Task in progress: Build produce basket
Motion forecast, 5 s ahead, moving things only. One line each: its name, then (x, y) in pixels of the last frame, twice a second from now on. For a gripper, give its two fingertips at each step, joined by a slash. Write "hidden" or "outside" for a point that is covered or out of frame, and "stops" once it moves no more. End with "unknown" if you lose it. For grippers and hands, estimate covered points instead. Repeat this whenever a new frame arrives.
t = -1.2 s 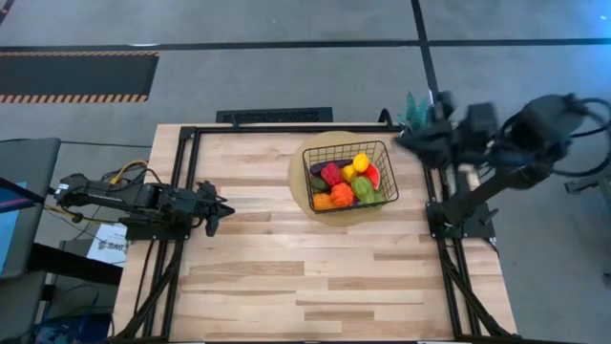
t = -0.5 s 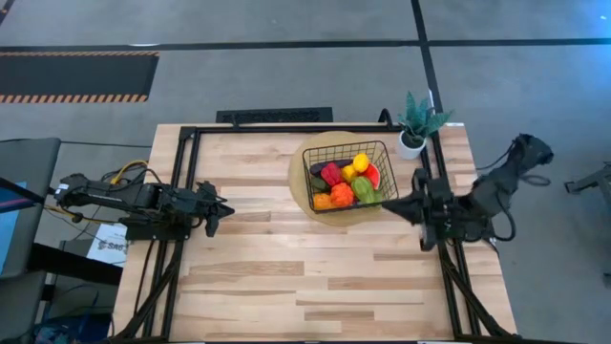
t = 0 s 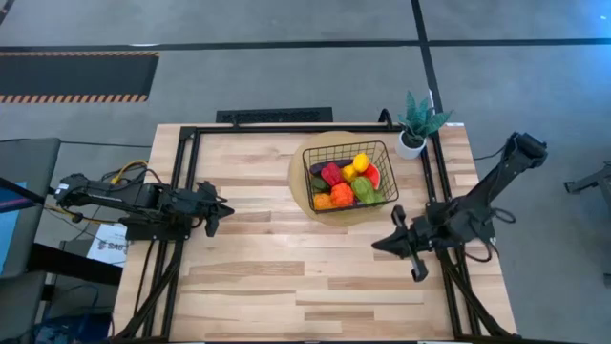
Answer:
robot's right gripper: (374, 245)/(374, 245) (391, 216)/(391, 216) (407, 195)/(407, 195) (396, 228)/(396, 228) (396, 235)/(396, 235) (382, 217)/(382, 217) (379, 201)/(379, 201) stops

